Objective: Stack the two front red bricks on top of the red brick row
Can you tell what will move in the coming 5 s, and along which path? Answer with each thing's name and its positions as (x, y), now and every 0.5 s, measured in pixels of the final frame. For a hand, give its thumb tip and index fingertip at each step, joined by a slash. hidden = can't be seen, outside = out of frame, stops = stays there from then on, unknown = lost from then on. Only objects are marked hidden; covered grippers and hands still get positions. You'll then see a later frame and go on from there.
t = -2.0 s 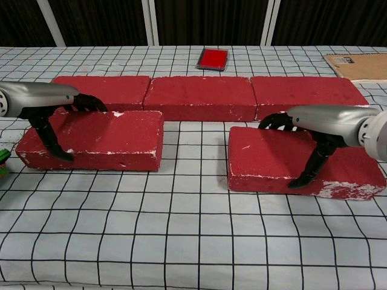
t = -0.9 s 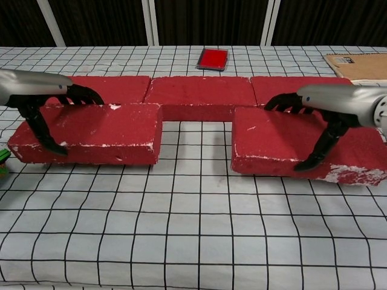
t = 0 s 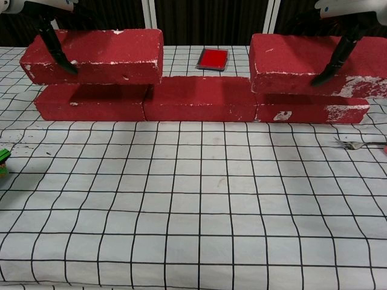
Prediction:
red brick: (94, 57) (112, 60) (127, 71) (135, 72) (137, 72) (139, 73) (141, 75) (140, 76) stops
red brick with white patch: (325, 66) (300, 65) (278, 69) (274, 68) (270, 72) (265, 74) (261, 74) (259, 75) (259, 77) stops
left robot hand: (77, 73)/(105, 31) (97, 74)/(118, 38) (111, 83)/(136, 50) (119, 86)/(143, 51) (121, 86)/(146, 51) (124, 87)/(148, 52) (125, 88)/(149, 53) stops
right robot hand: (311, 84)/(284, 34) (287, 81)/(261, 42) (265, 83)/(249, 45) (261, 83)/(242, 45) (256, 86)/(234, 48) (252, 88)/(230, 50) (249, 89)/(227, 51) (247, 89)/(225, 52) (247, 90)/(226, 54) stops

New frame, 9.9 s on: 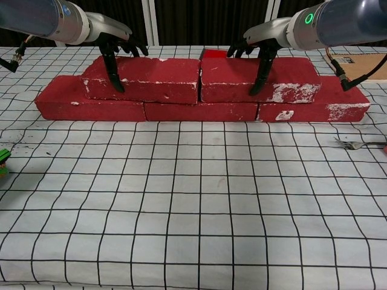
left robot hand: (123, 92)/(147, 56) (123, 92)/(146, 56) (120, 91)/(143, 54) (117, 89)/(139, 53) (114, 81)/(131, 47) (83, 83)/(112, 41) (31, 100)/(69, 54) (32, 107)/(66, 72) (44, 120)/(77, 84) (53, 123)/(80, 87) (52, 121)/(79, 84)
right robot hand: (250, 94)/(227, 57) (249, 94)/(227, 54) (249, 92)/(227, 51) (248, 89)/(227, 48) (248, 87)/(233, 48) (253, 80)/(238, 36) (272, 65)/(256, 16) (281, 62)/(267, 14) (286, 63)/(271, 15) (290, 63)/(270, 7) (291, 64)/(271, 8)

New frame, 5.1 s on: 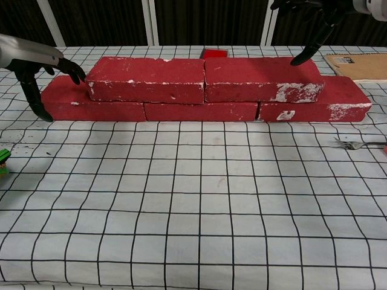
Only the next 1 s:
left robot hand: (52, 121)/(79, 84) (37, 91)/(64, 45) outside
right robot hand: (291, 65)/(271, 8) (294, 60)/(275, 2) (352, 47)/(339, 0)

